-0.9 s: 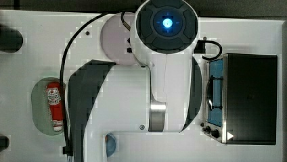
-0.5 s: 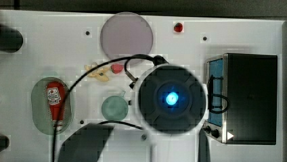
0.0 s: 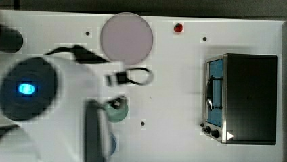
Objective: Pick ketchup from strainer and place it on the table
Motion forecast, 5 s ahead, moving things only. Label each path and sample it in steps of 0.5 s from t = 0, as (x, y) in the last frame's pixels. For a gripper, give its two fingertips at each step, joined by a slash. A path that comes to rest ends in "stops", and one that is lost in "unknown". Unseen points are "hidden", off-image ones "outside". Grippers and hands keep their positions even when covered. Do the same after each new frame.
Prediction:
red ketchup bottle: hidden (56, 104) (56, 104) (56, 104) (56, 105) (54, 103) (55, 103) (58, 86) (60, 74) hidden (162, 83)
gripper: (117, 98)/(90, 82) (62, 100)/(36, 97) (47, 103)/(22, 103) (57, 104)/(34, 103) (69, 111)/(49, 109) (64, 104)/(51, 103) (65, 107)/(50, 106) (59, 98)/(43, 94) (98, 73)/(81, 67) (162, 82)/(150, 72) (167, 99)/(156, 90)

